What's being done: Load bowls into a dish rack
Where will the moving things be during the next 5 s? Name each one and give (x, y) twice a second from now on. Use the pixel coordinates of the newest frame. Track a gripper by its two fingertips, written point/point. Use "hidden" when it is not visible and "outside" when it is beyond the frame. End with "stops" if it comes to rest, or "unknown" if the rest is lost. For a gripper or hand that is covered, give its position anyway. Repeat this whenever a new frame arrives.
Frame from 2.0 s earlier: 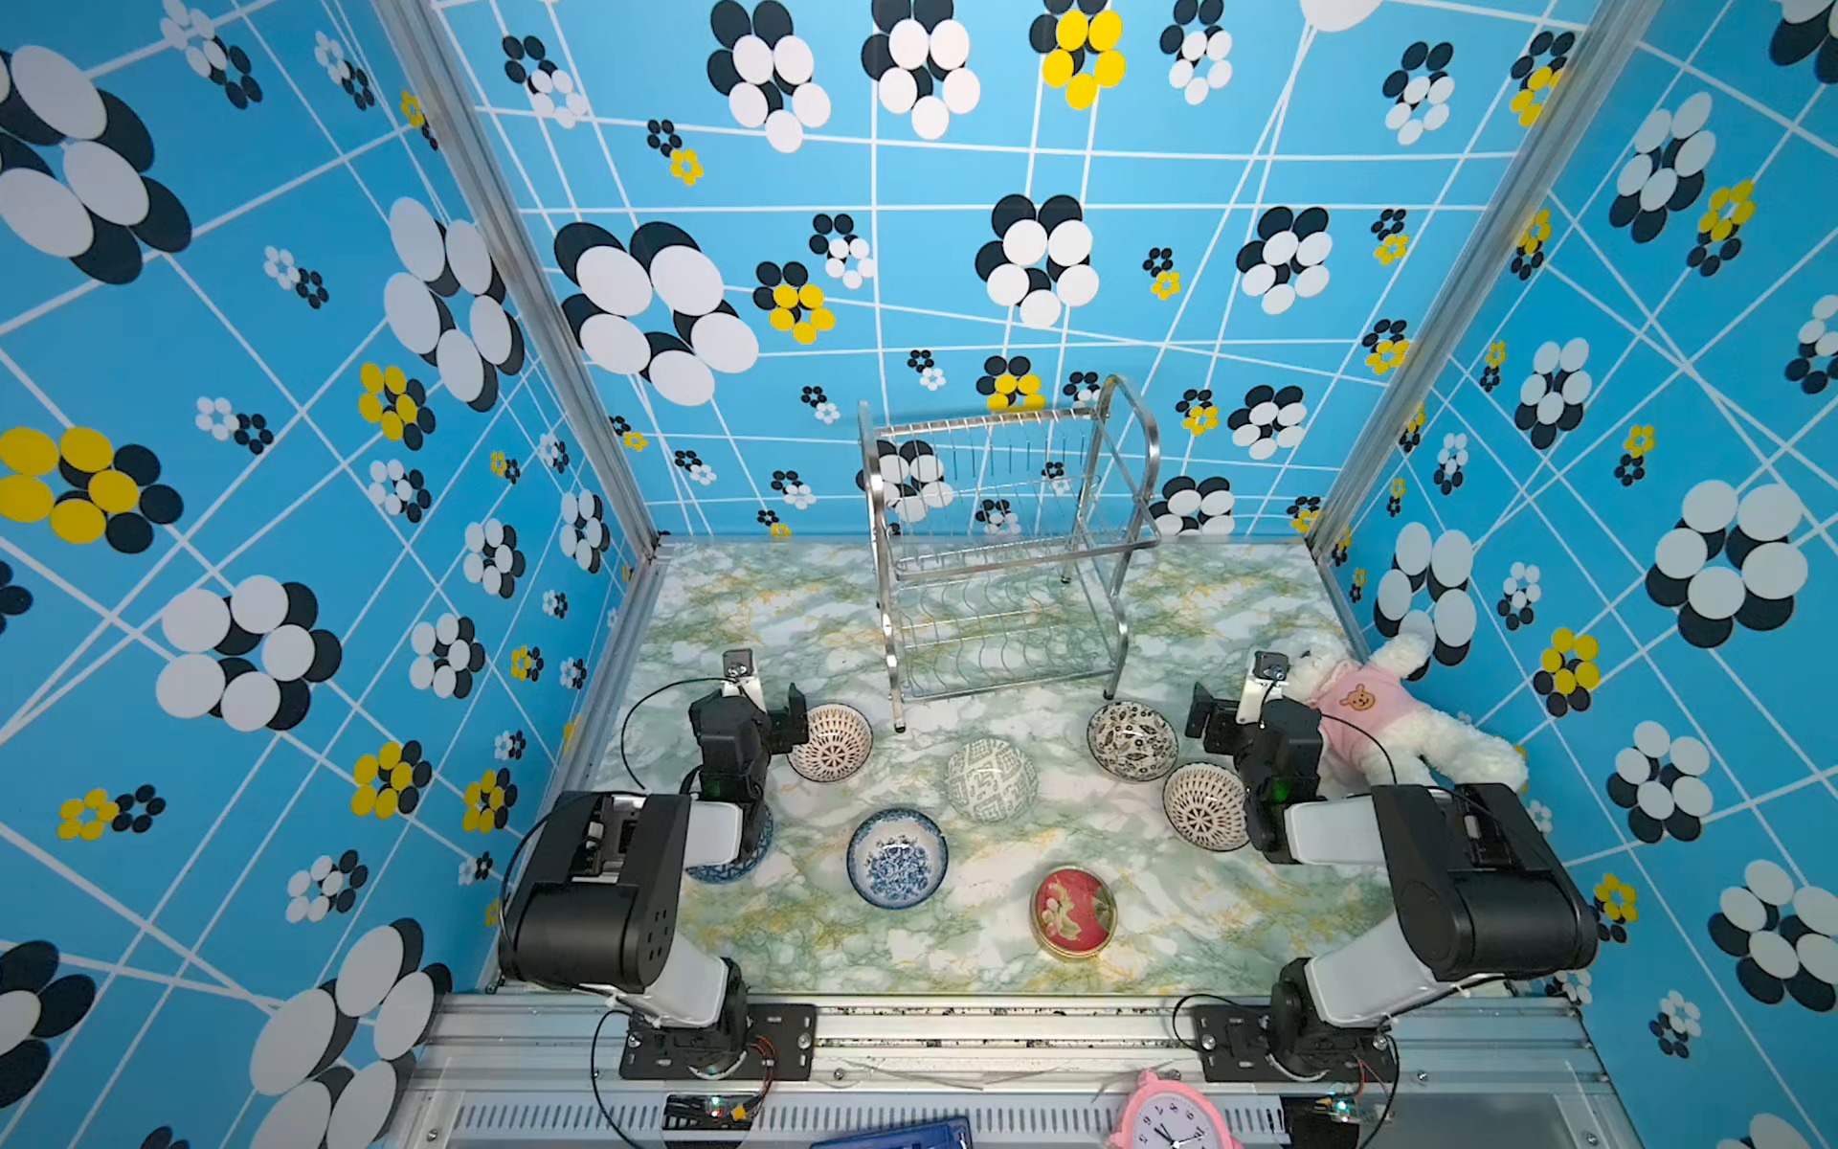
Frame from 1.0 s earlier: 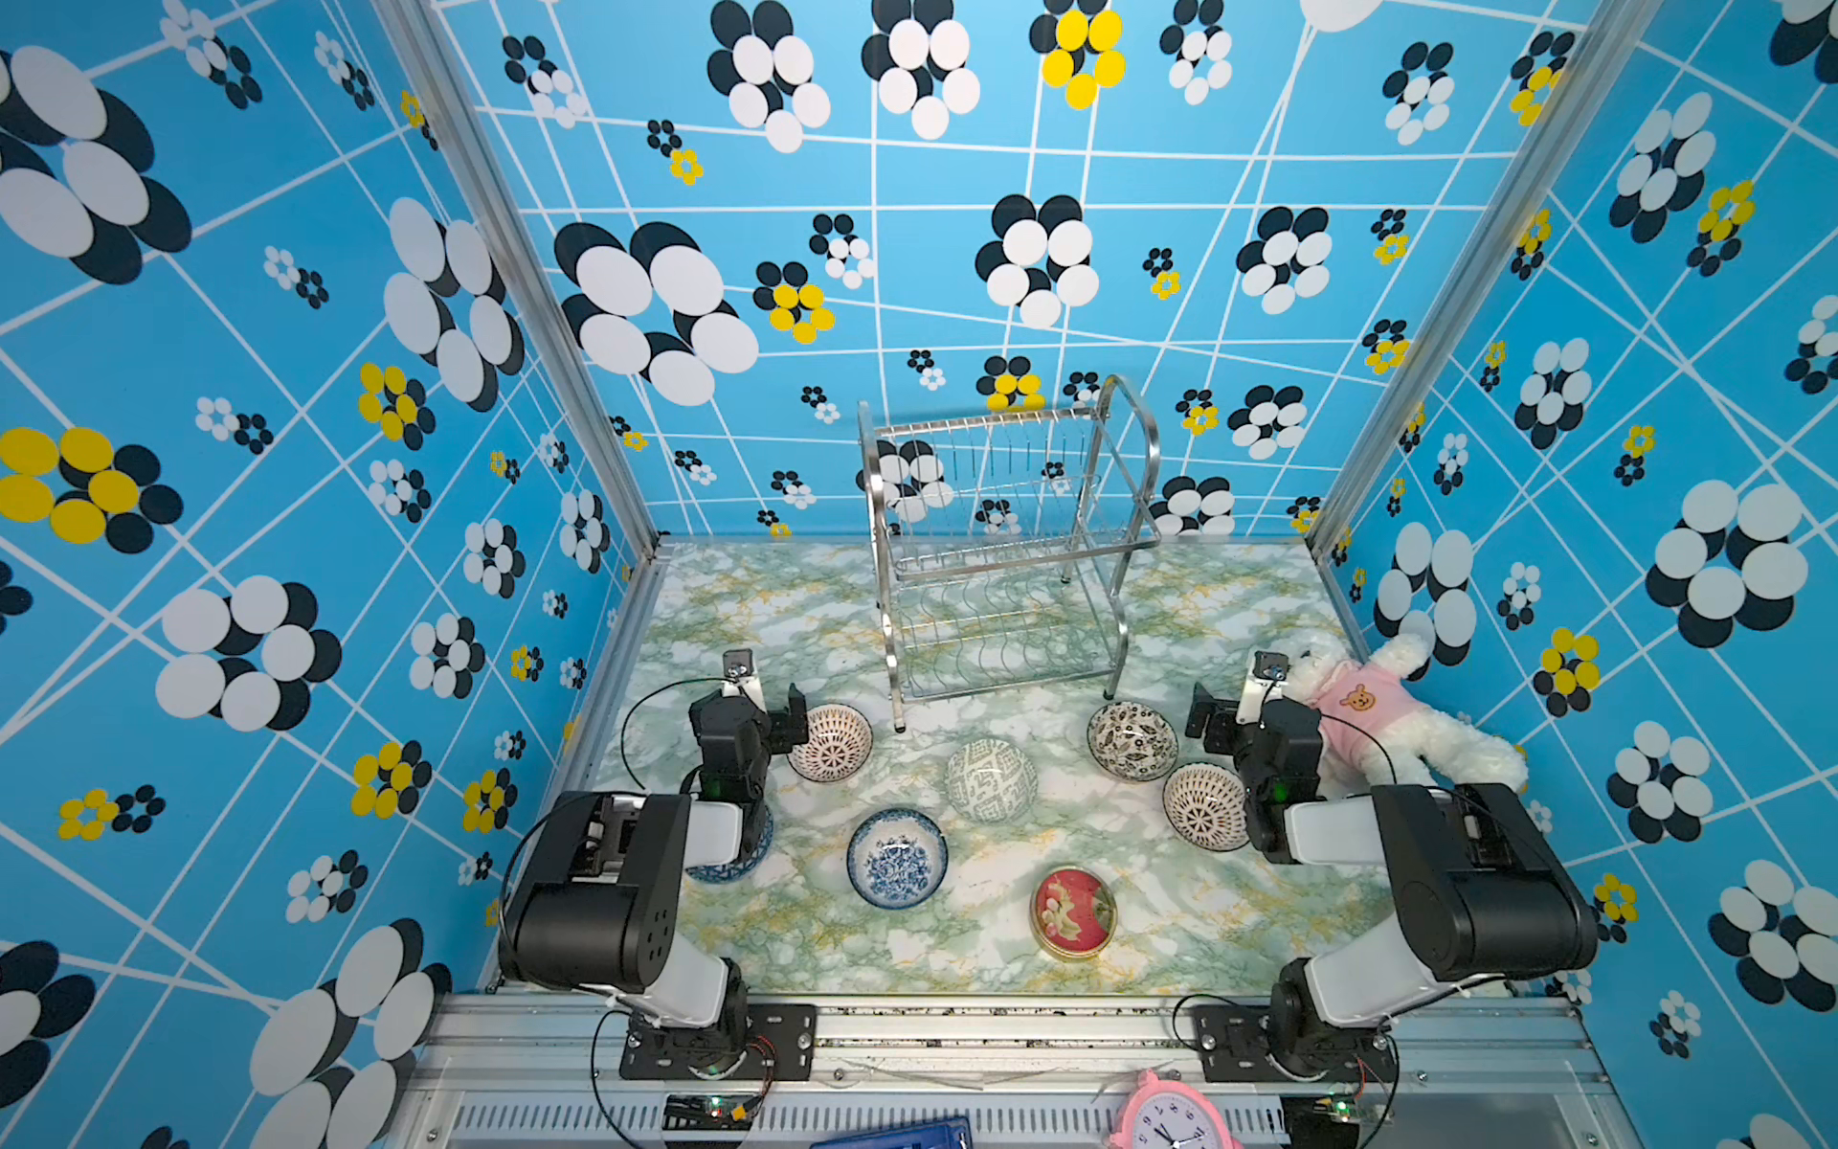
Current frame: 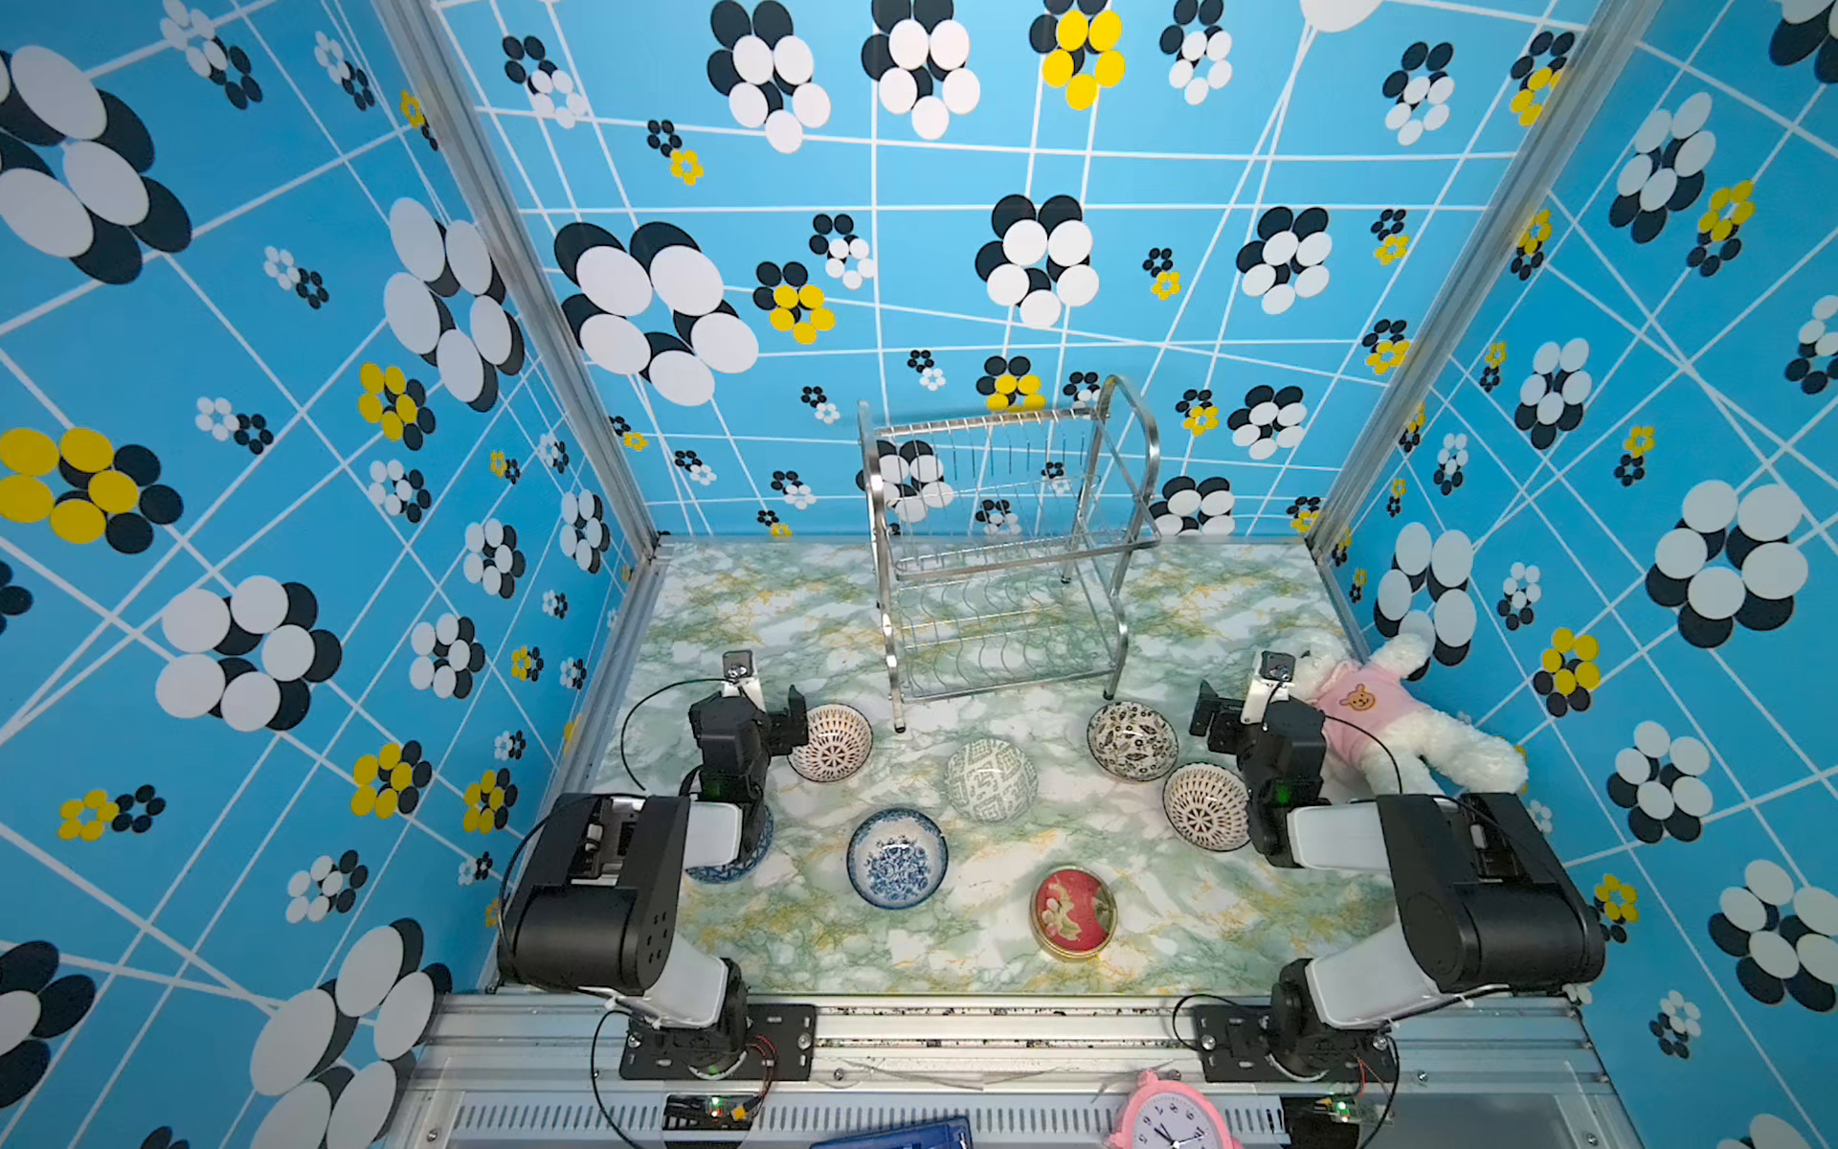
robot's left gripper: (720, 690)/(788, 685) (701, 673)/(772, 661) (688, 664)/(761, 646) (718, 666)/(788, 648) (737, 675)/(802, 655) (739, 676)/(804, 657) (742, 683)/(806, 664) (756, 685)/(819, 667) (772, 735)/(827, 717) (801, 781)/(847, 765) (792, 796)/(838, 776)
robot's right gripper: (1204, 685)/(1276, 694) (1214, 675)/(1287, 685) (1205, 643)/(1275, 654) (1158, 603)/(1203, 617) (1114, 594)/(1130, 616) (1087, 609)/(1094, 628) (1083, 609)/(1092, 628) (1086, 631)/(1109, 644) (1070, 703)/(1106, 701) (1056, 736)/(1092, 725) (1035, 761)/(1072, 743)

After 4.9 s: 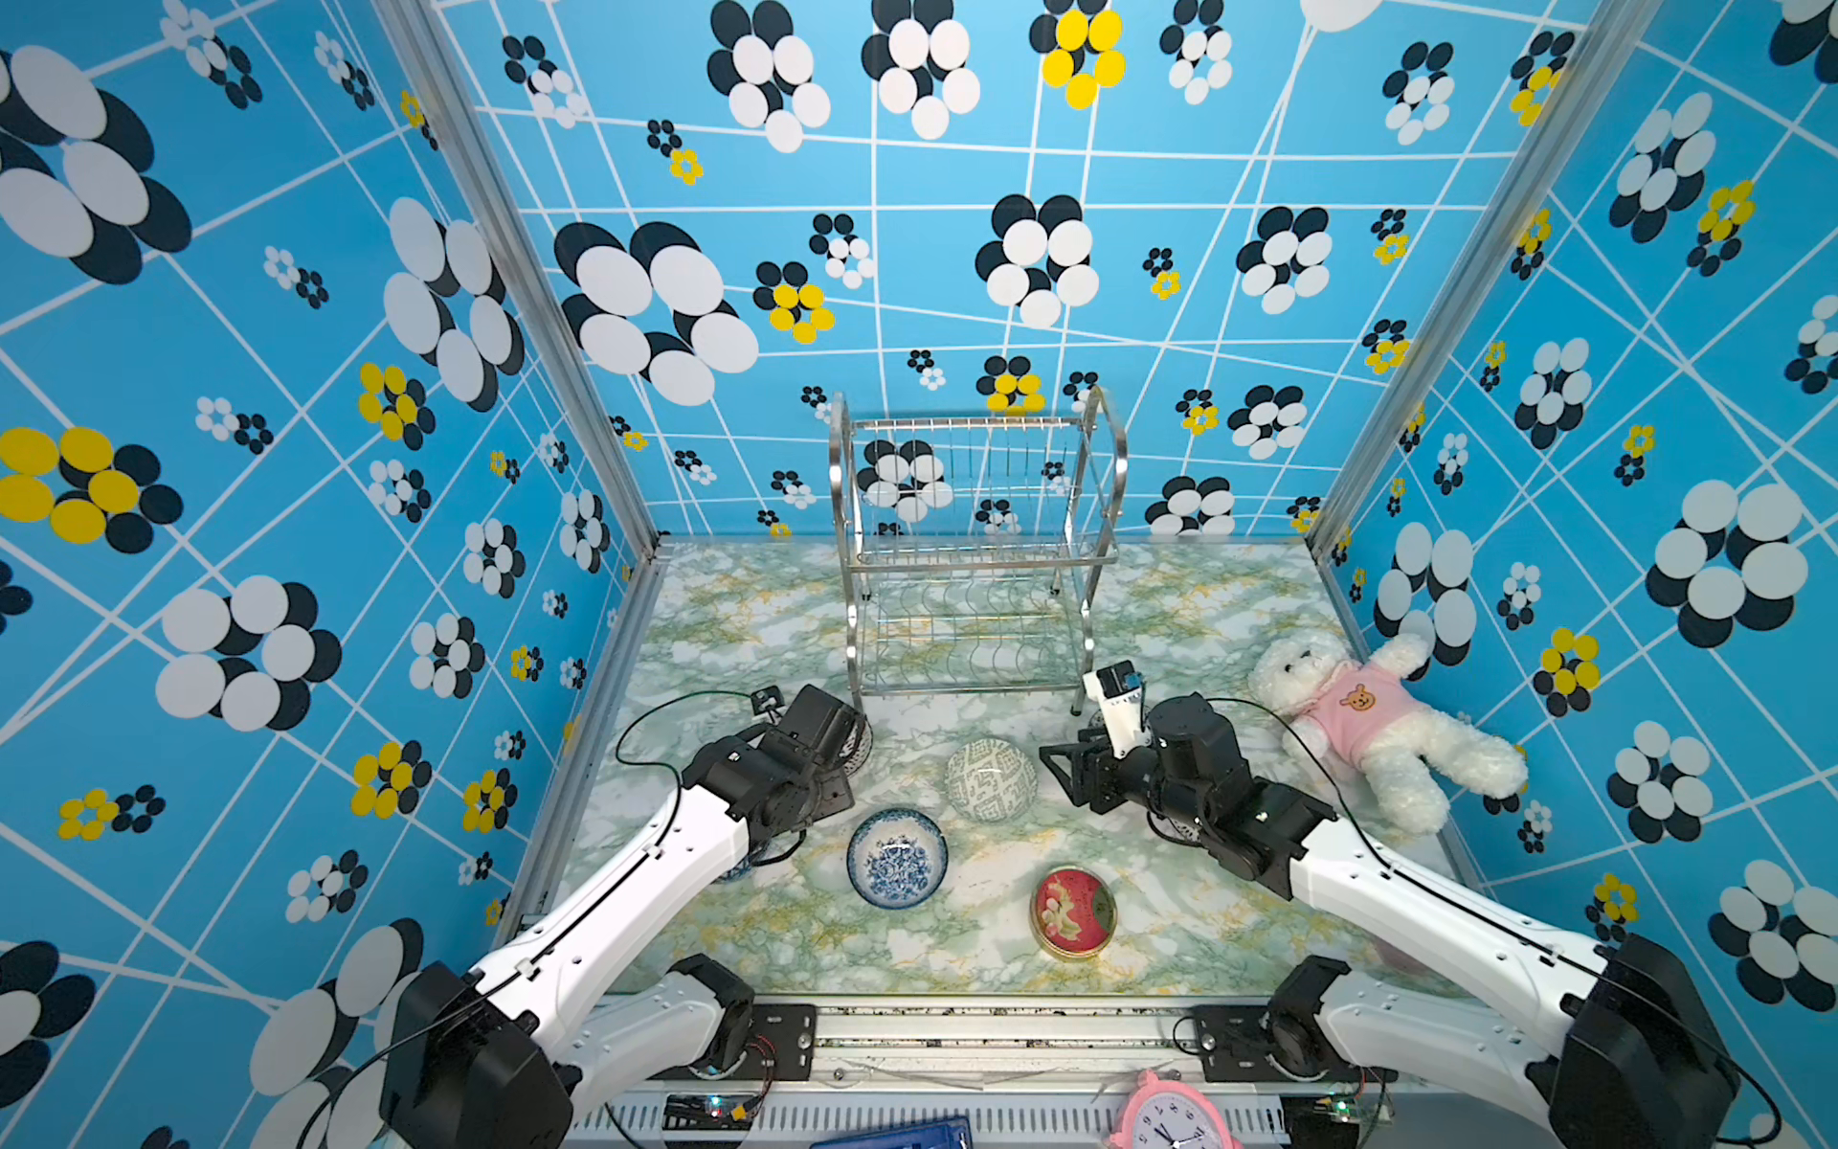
white bowl with pale green pattern: (991, 776) (991, 776) hidden hidden hidden hidden (991, 775) (995, 755) (986, 712) (966, 672) (952, 653)
robot's left gripper: (793, 798)/(838, 779) (791, 792)/(841, 776) (801, 768)/(851, 750) (800, 742)/(856, 729) (788, 729)/(849, 719) (778, 724)/(842, 713) (776, 723)/(840, 712) (775, 718)/(841, 708) (773, 700)/(841, 693) stops
robot's right gripper: (1041, 753)/(1078, 737) (985, 799)/(1017, 766) (974, 827)/(996, 789) (963, 842)/(978, 803) (966, 842)/(978, 813) (969, 827)/(973, 815) (965, 819)/(966, 816) (976, 800)/(977, 797) (962, 751)/(964, 748) (938, 687)/(941, 686) (938, 665)/(941, 665)

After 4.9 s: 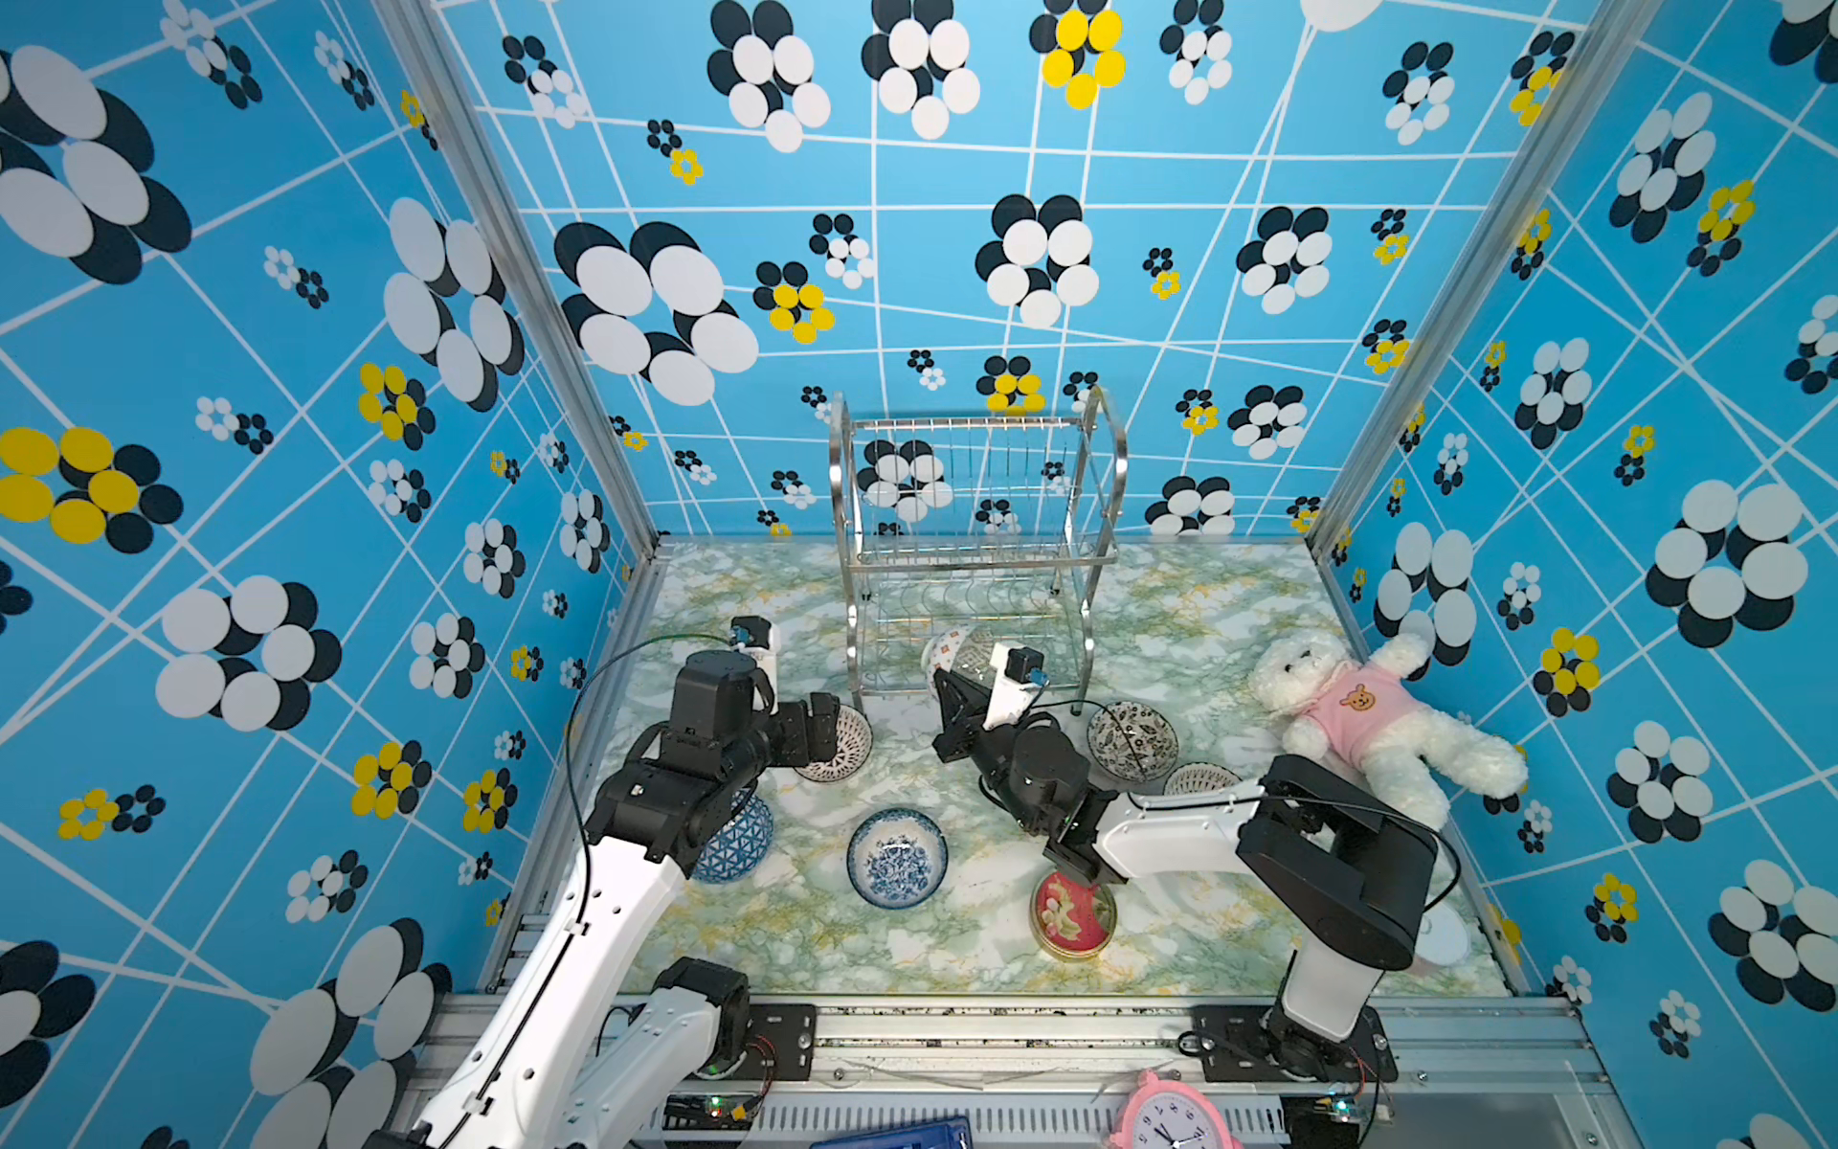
white bowl with pale green pattern: (956, 658) (937, 635) (920, 615) (911, 605) (902, 600) (893, 595) stops
robot's right gripper: (938, 672)/(940, 671) (931, 632)/(932, 632) (928, 603)/(929, 604) (928, 585)/(929, 587) (920, 569)/(920, 570) (910, 570)/(910, 571) (898, 555)/(898, 556) (901, 558)/(902, 558) stops

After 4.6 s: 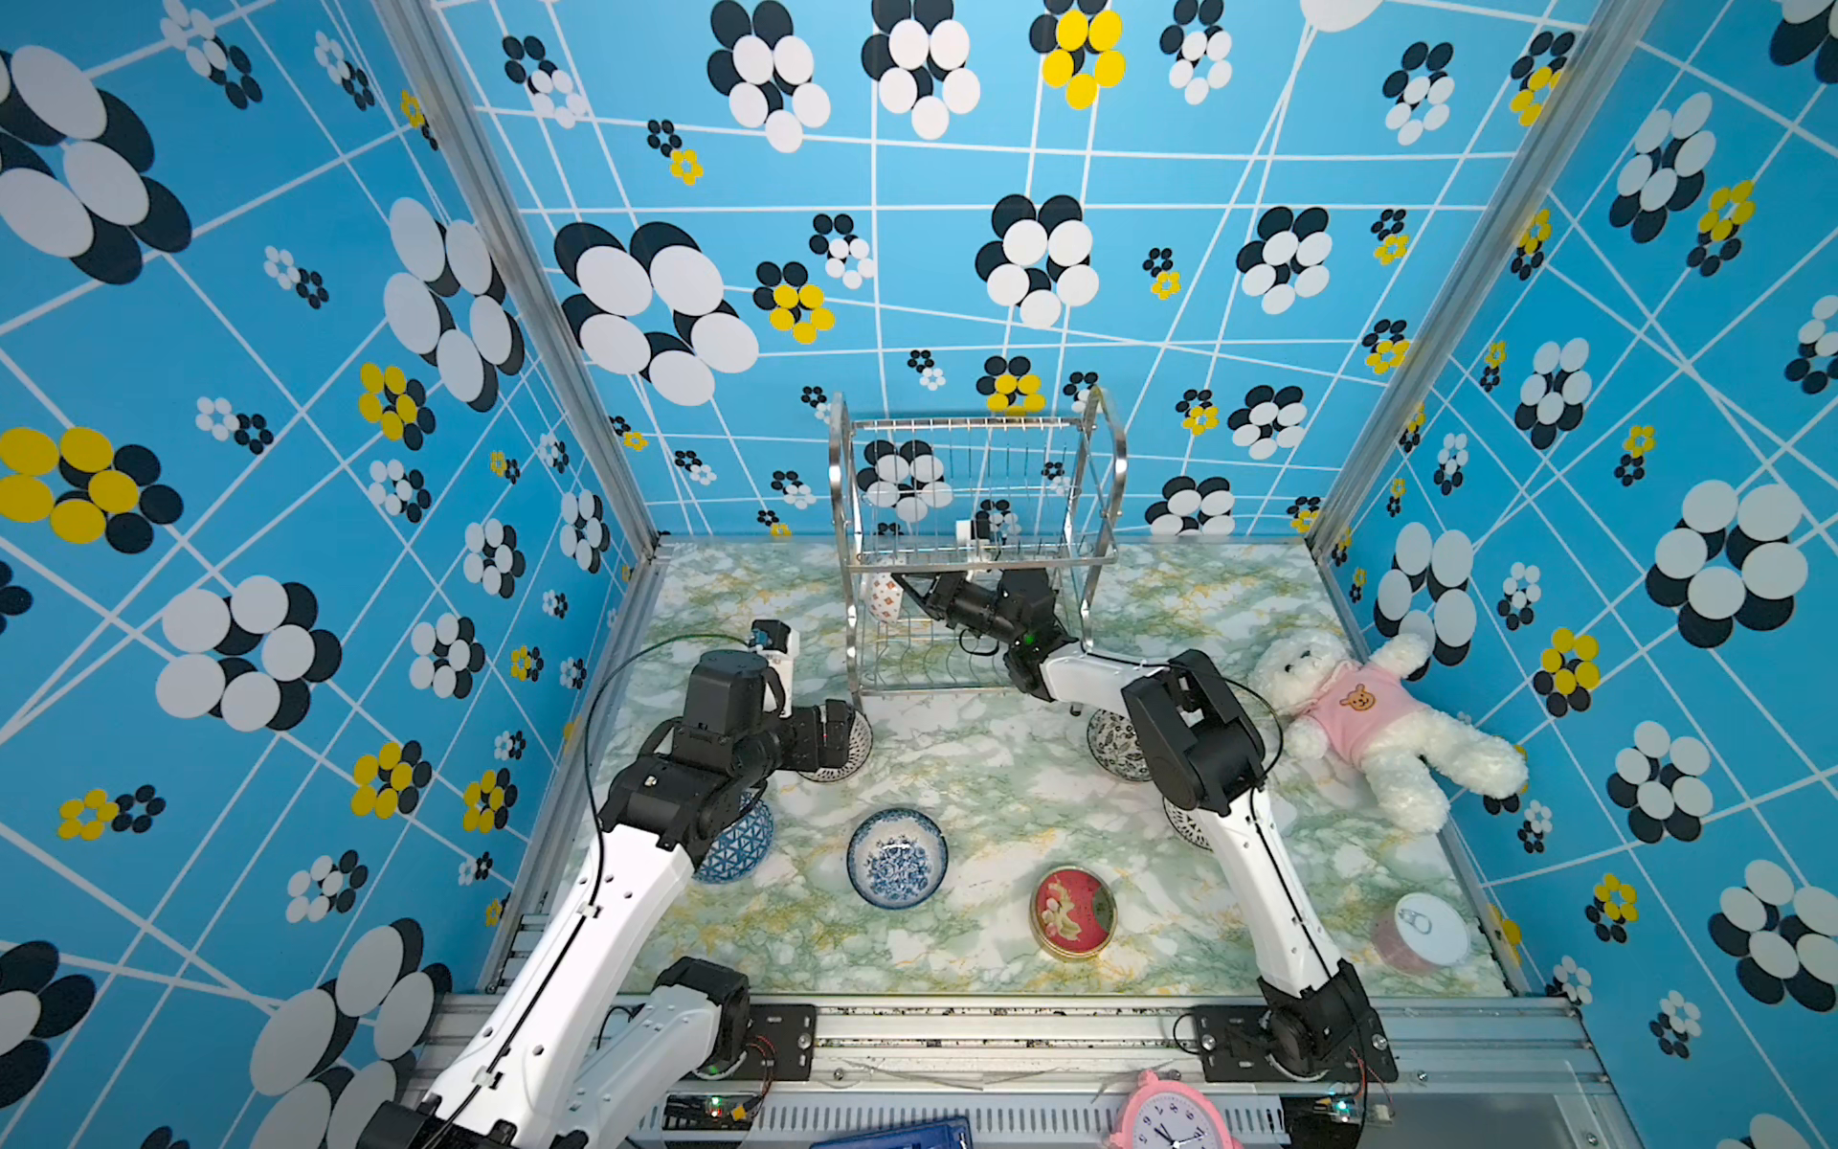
robot's right gripper: (894, 571)/(894, 572) (897, 570)/(897, 571) (896, 568)/(896, 569) (895, 568)/(900, 573) (898, 570)/(908, 580) (902, 592)/(910, 602) (909, 621)/(916, 631) (891, 682)/(900, 689) (910, 750)/(924, 750) (1001, 766)/(1026, 756) (1060, 763)/(1089, 750)

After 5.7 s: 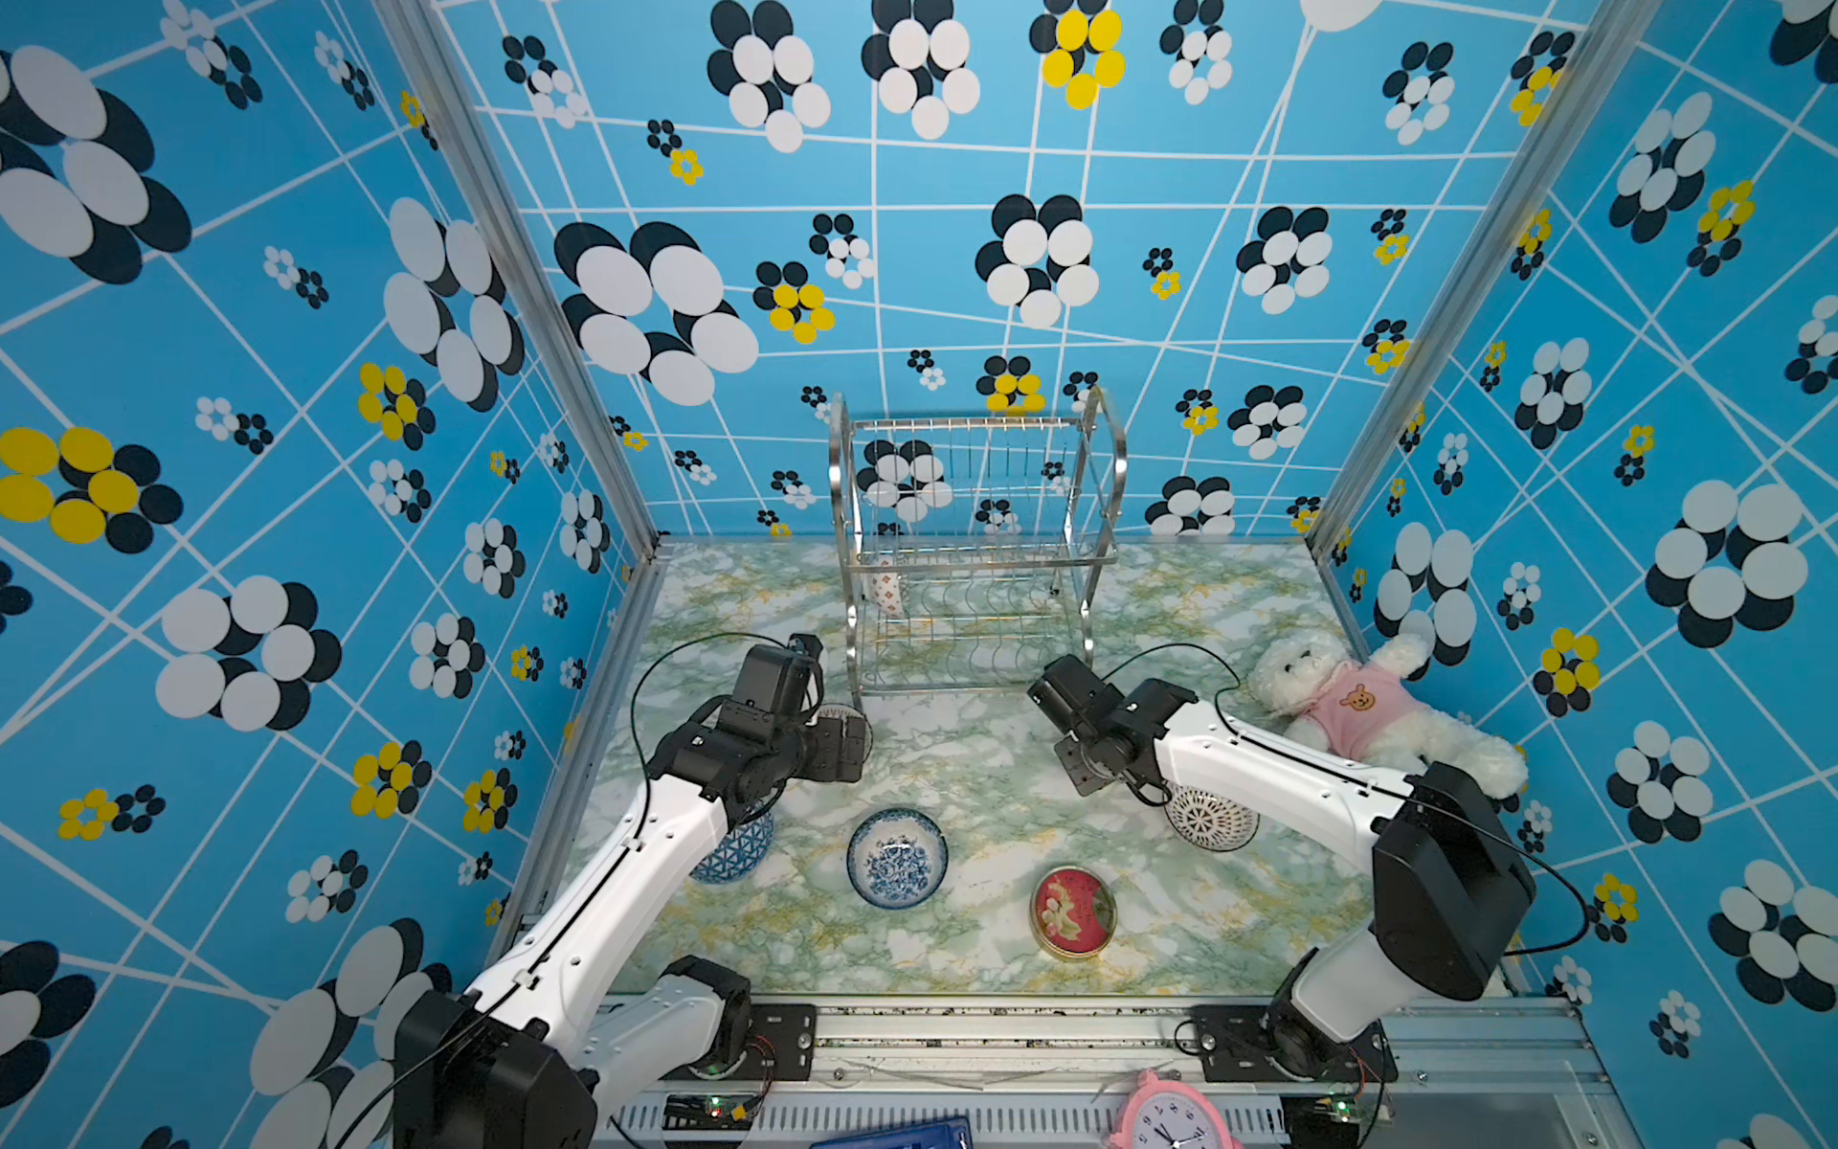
pink bowl with black floral interior: hidden hidden hidden hidden hidden hidden (1084, 745) (1049, 749) (1029, 746) (1020, 750) (1006, 735)
robot's right gripper: (1089, 759)/(1111, 746) (1087, 764)/(1103, 754) (1092, 758)/(1097, 755) (1093, 755)/(1094, 754) (1095, 756)/(1097, 754) (1085, 766)/(1086, 765) (1052, 767)/(1054, 767) (1030, 752)/(1031, 752) (1020, 744)/(1021, 744) (1019, 748)/(1020, 748) (1013, 729)/(1014, 729)

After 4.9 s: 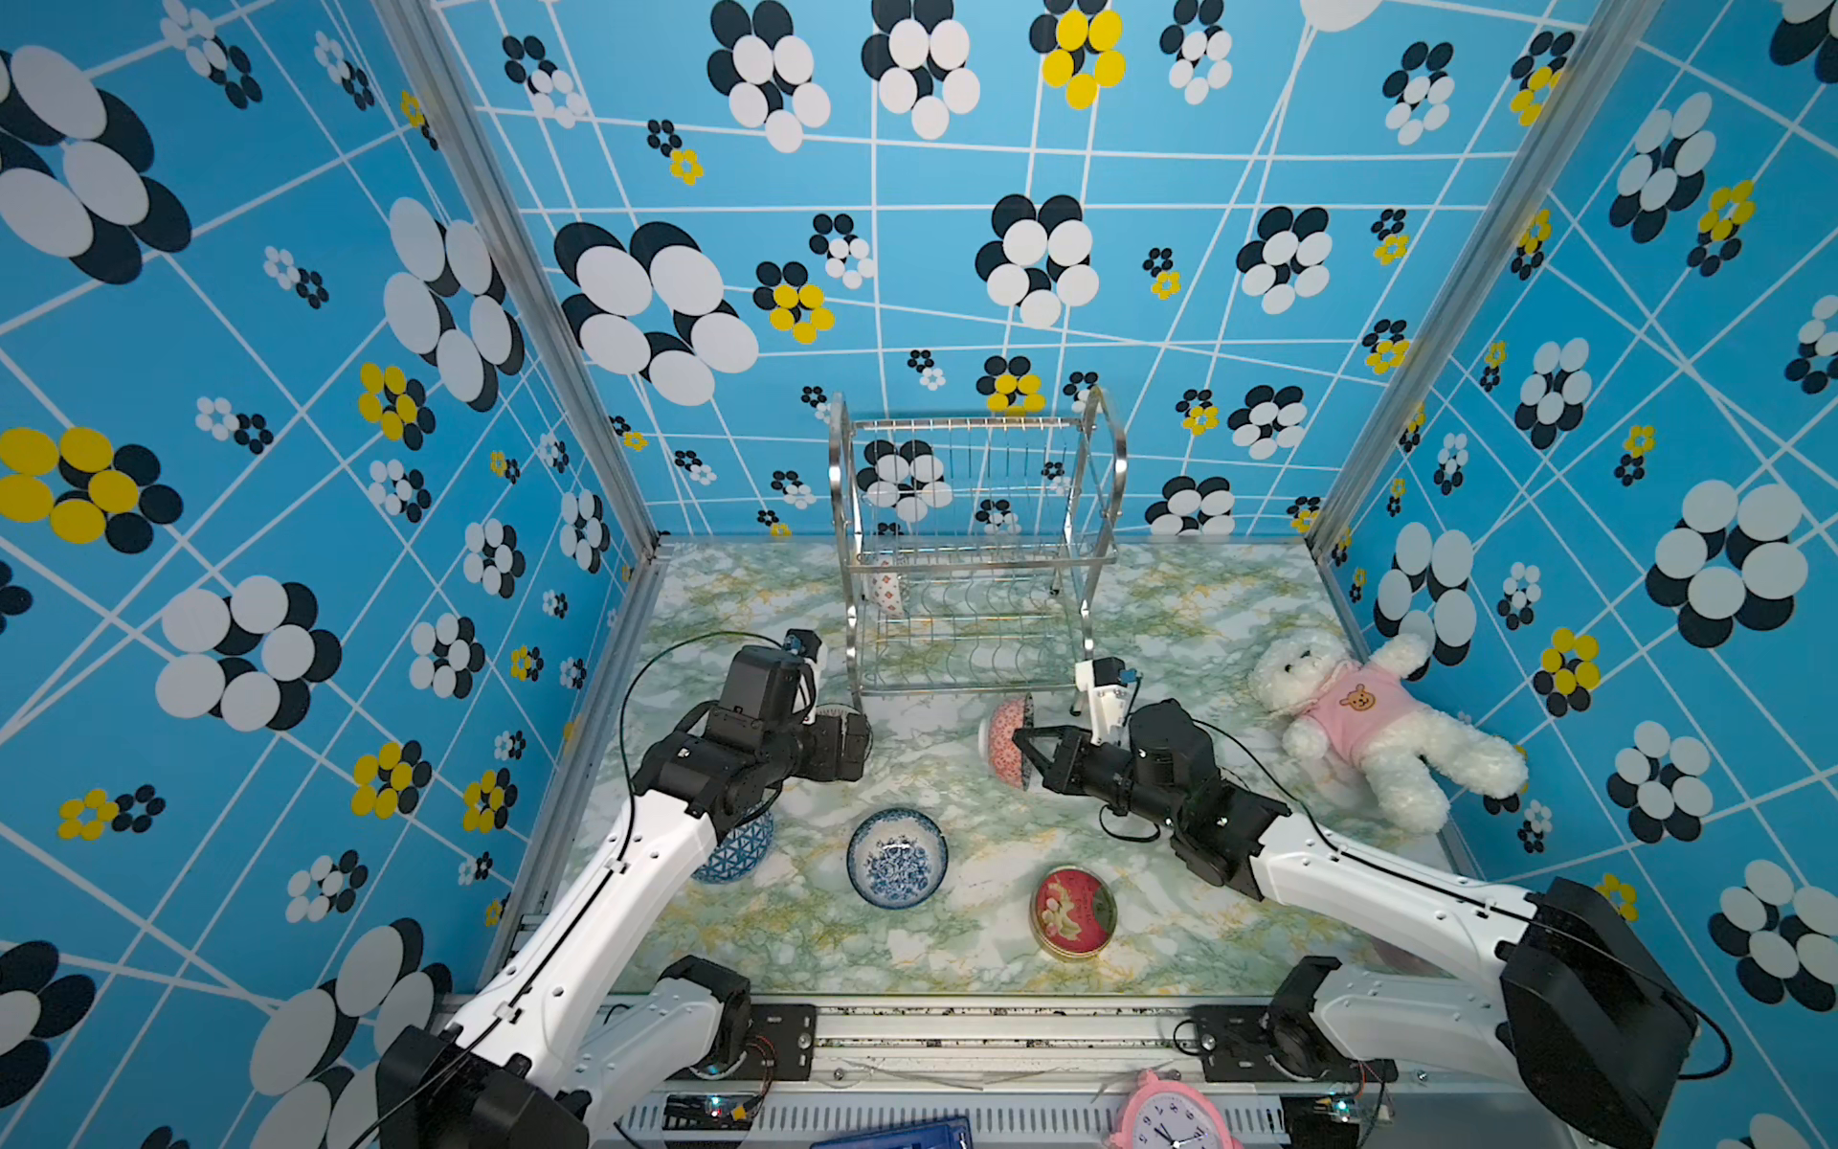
pink bowl with black floral interior: (1008, 741) (997, 712) (988, 687) (971, 658) (954, 629) (951, 615) (951, 601) (944, 595) (940, 592) stops
robot's right gripper: (1015, 736)/(1016, 736) (1012, 709)/(1013, 709) (1003, 687)/(1003, 687) (982, 655)/(983, 656) (964, 632)/(965, 632) (958, 620)/(958, 621) (965, 598)/(966, 599) (954, 596)/(955, 597) (956, 592)/(957, 593) (952, 576)/(952, 576) (948, 573)/(948, 574)

